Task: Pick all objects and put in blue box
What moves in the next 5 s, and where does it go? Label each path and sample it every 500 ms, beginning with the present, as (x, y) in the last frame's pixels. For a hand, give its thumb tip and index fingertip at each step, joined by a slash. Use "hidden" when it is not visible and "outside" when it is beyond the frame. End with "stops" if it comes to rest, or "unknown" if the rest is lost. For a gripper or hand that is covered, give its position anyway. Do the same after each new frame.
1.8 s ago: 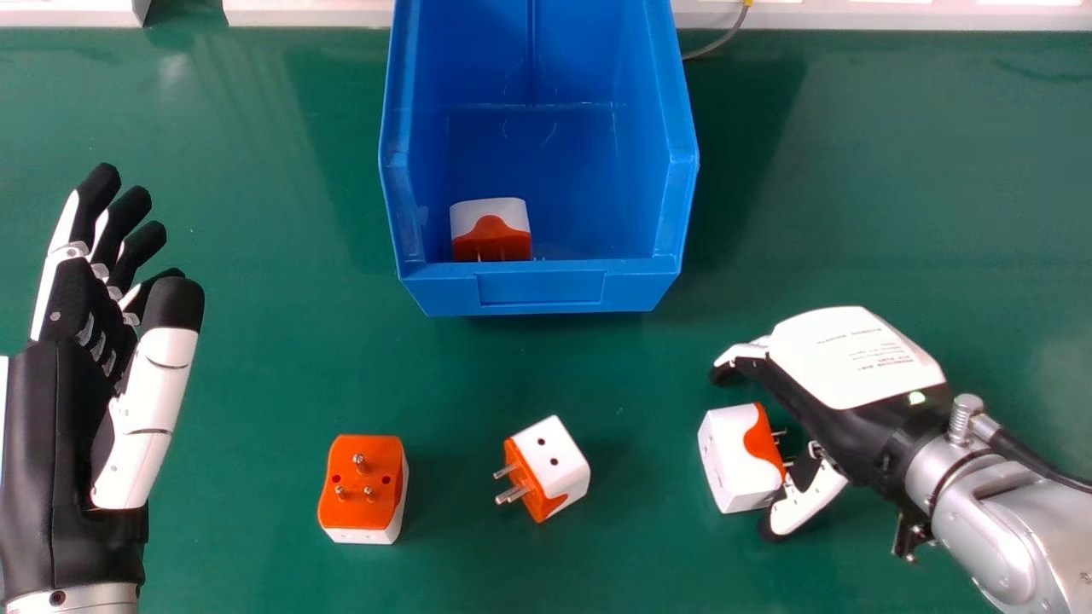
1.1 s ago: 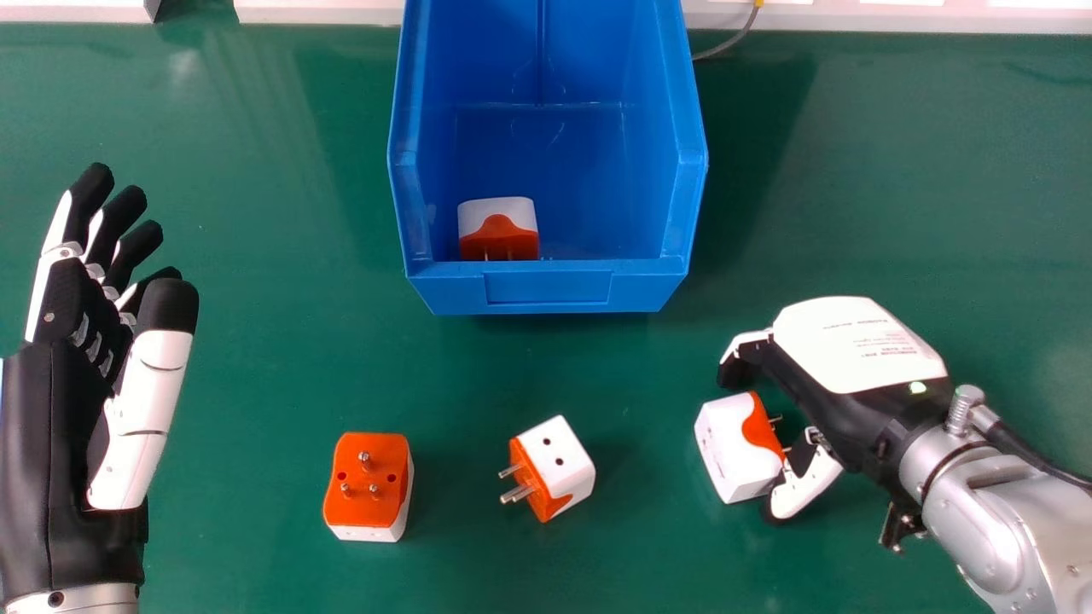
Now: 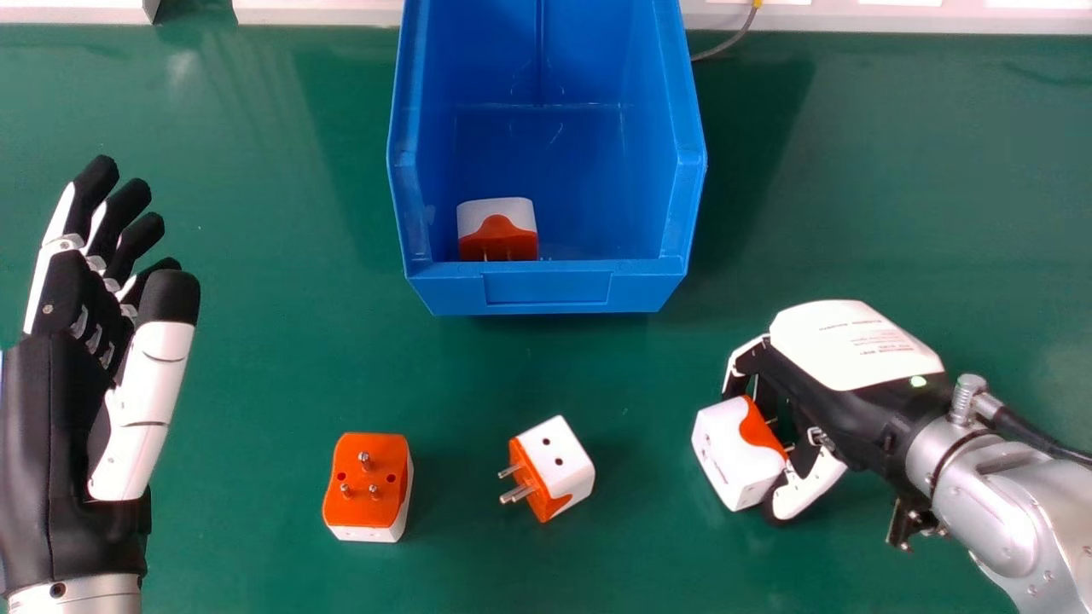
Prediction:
white and orange plug adapter: (740, 452) (732, 484) (717, 478) (698, 443) (657, 387) (599, 320) (559, 237) (545, 160) (519, 144) (494, 152) (502, 162)
left robot hand: (172, 278)/(104, 162) (172, 278)/(104, 162) (175, 280)/(106, 164) (175, 280)/(102, 166) (180, 279)/(108, 171) (185, 277)/(117, 171) (190, 276)/(127, 171) stops
right robot hand: (773, 513)/(730, 394) (763, 546)/(722, 425) (748, 541)/(701, 415) (732, 511)/(676, 374) (692, 456)/(631, 316) (637, 389)/(572, 247) (597, 307)/(532, 163) (581, 230)/(525, 88) (554, 211)/(506, 77) (530, 213)/(487, 87) (541, 218)/(498, 101)

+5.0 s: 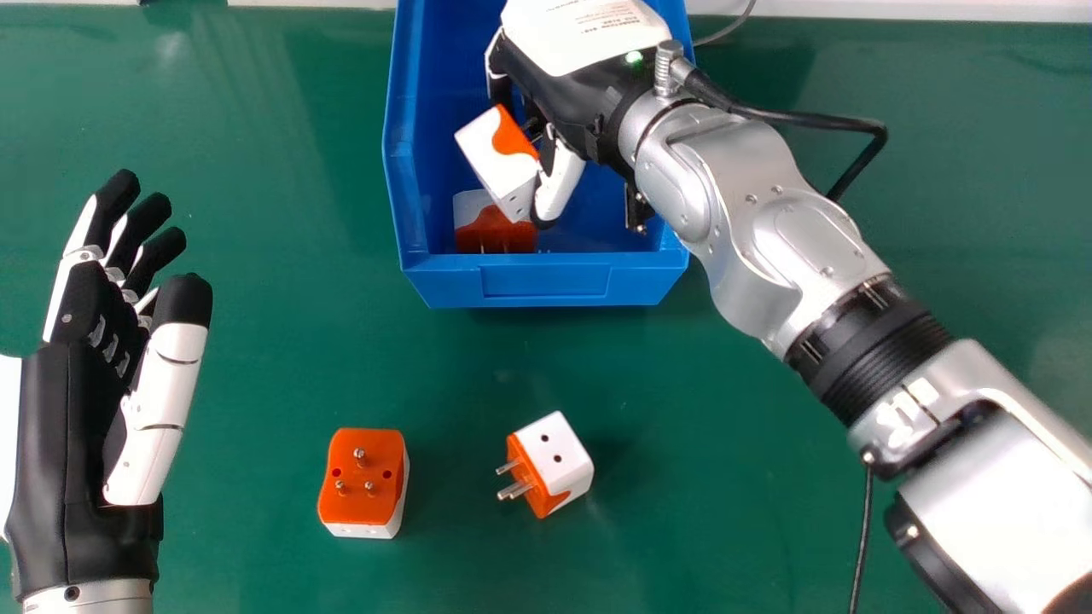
white and orange plug adapter: (502, 162) (503, 161) (504, 161) (502, 152) (496, 139) (493, 121) (491, 102) stops
left robot hand: (188, 281)/(126, 176) (181, 286)/(118, 180) (175, 291)/(109, 184) (169, 294)/(102, 186) (165, 295)/(97, 186) (165, 294)/(97, 187) (166, 293)/(99, 188) (167, 290)/(99, 181) (176, 284)/(111, 177) (185, 279)/(124, 173) (194, 273)/(136, 169)
right robot hand: (541, 218)/(498, 101) (539, 217)/(502, 103) (537, 215)/(507, 105) (531, 209)/(506, 97) (522, 198)/(502, 83) (512, 209)/(493, 76) (502, 225)/(483, 70) (502, 220)/(485, 63) (494, 215)/(489, 42) (486, 210)/(494, 21) (478, 205)/(498, 0)

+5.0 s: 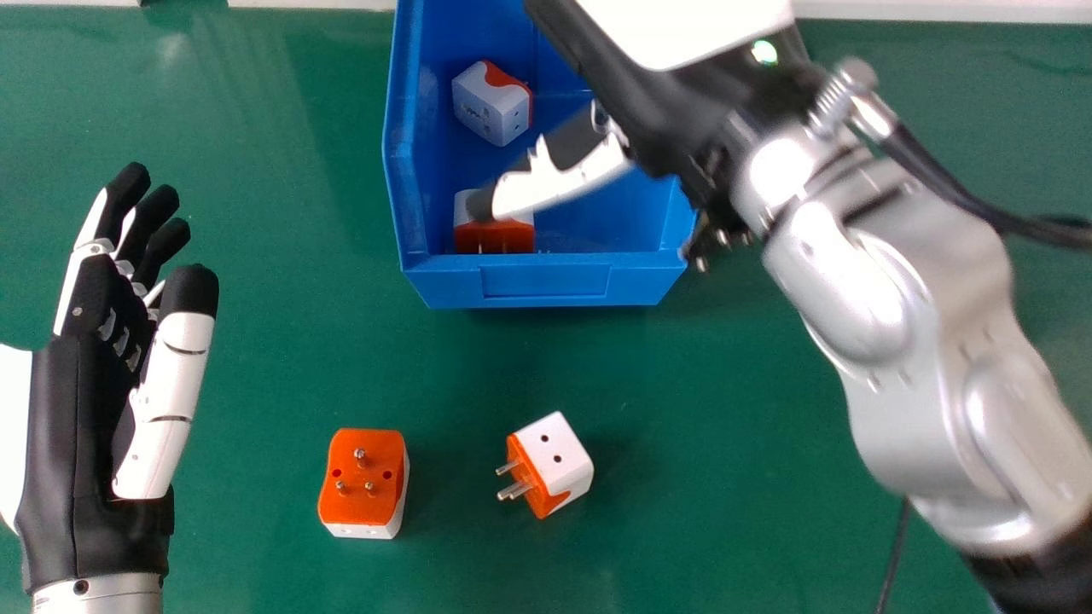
left robot hand: (194, 273)/(136, 169) (197, 285)/(134, 183) (207, 295)/(144, 194) (216, 301)/(155, 197) (215, 301)/(154, 196) (208, 301)/(149, 195) (203, 299)/(145, 194) (203, 292)/(147, 189) (203, 282)/(146, 180) stops
right robot hand: (478, 205)/(498, 0) (481, 411)/(481, 124) (516, 566)/(486, 310) (548, 612)/(510, 434) (543, 601)/(534, 426) (523, 579)/(557, 378) (513, 560)/(583, 347) (546, 556)/(621, 384) (539, 509)/(614, 351) (539, 510)/(613, 353) (532, 520)/(601, 359)

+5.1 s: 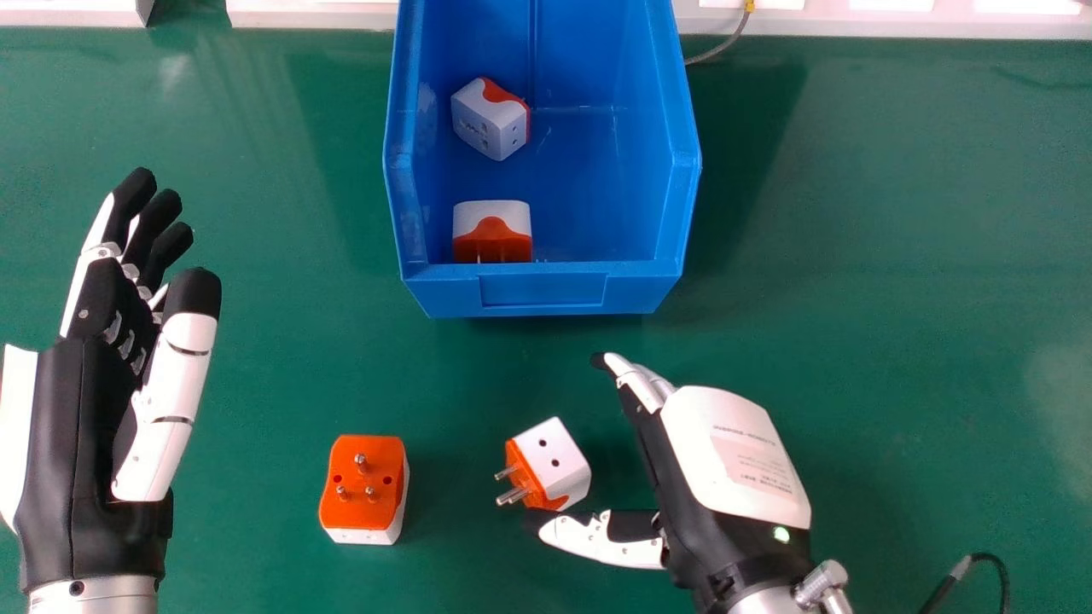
left robot hand: (200, 276)/(142, 174) (193, 275)/(136, 174) (191, 280)/(135, 179) (187, 278)/(127, 176) (183, 273)/(121, 171) (173, 266)/(107, 165) (155, 263)/(87, 160) (153, 263)/(85, 155) (151, 261)/(81, 152) (144, 258)/(71, 146) (136, 254)/(60, 140)
right robot hand: (531, 522)/(599, 360) (503, 542)/(565, 382) (491, 529)/(553, 367) (483, 516)/(543, 359) (474, 513)/(530, 359) (469, 528)/(517, 370) (472, 539)/(514, 377) (477, 525)/(511, 366) (485, 529)/(507, 367) (496, 534)/(497, 373) (508, 539)/(484, 379)

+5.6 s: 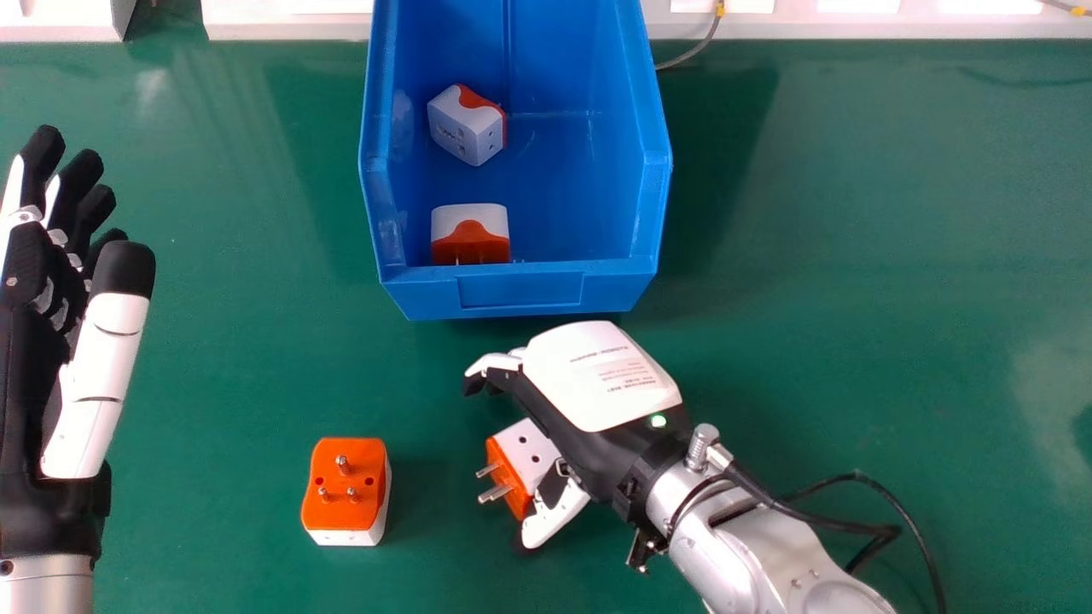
white and orange plug adapter: (466, 125) (465, 125) (469, 123) (480, 116) stops
white and orange plug adapter: (527, 467) (527, 467) (526, 463) (529, 452) (548, 467) (560, 485) (554, 478) (527, 437) (505, 372) (506, 252) (512, 143)
right robot hand: (522, 544)/(469, 385) (522, 543)/(483, 421) (522, 538)/(488, 427) (519, 524)/(497, 409) (532, 542)/(517, 426) (535, 564)/(530, 439) (521, 559)/(522, 428) (491, 525)/(487, 383) (462, 462)/(459, 316) (462, 342)/(459, 196) (467, 232)/(468, 87)

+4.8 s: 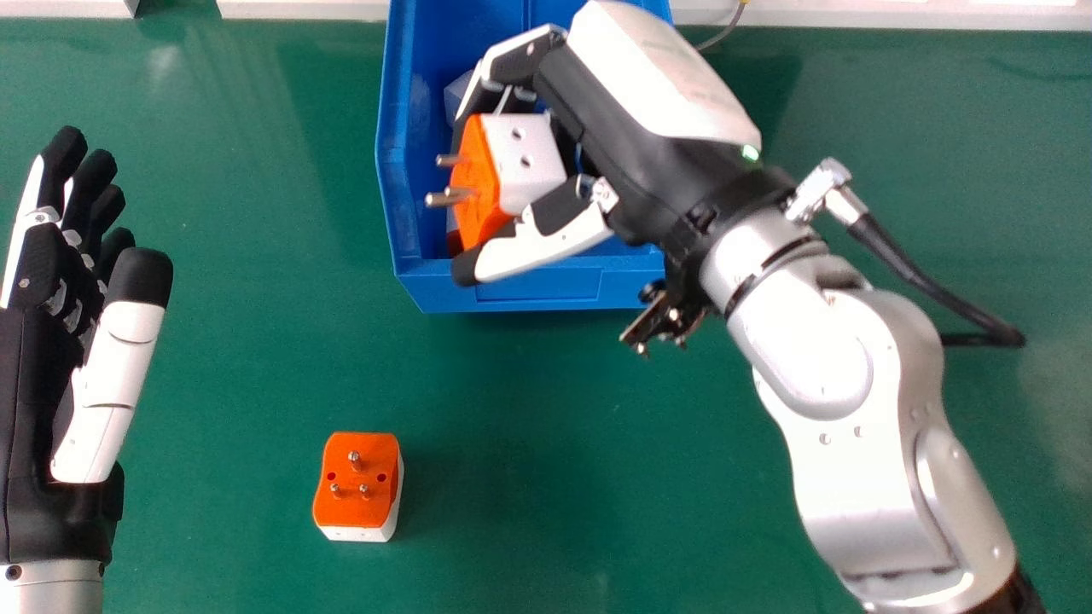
white and orange plug adapter: (507, 181) (518, 113) (512, 100) (497, 113) (516, 128) (531, 151) (544, 175) (555, 192) (560, 177) stops
left robot hand: (145, 256)/(70, 133) (143, 257)/(67, 133) (142, 257)/(71, 132) (140, 259)/(73, 137) (140, 262)/(71, 140) (140, 263)/(68, 139) (140, 263)/(66, 137) (139, 263)/(64, 137) (135, 263)/(58, 142) (143, 264)/(73, 143) (166, 261)/(101, 143)
right robot hand: (462, 269)/(459, 125) (473, 198)/(479, 59) (470, 179)/(485, 48) (460, 189)/(478, 58) (483, 199)/(497, 75) (483, 197)/(504, 83) (477, 192)/(506, 88) (472, 186)/(509, 90) (471, 176)/(510, 80) (452, 140)/(493, 34) (459, 148)/(495, 14)

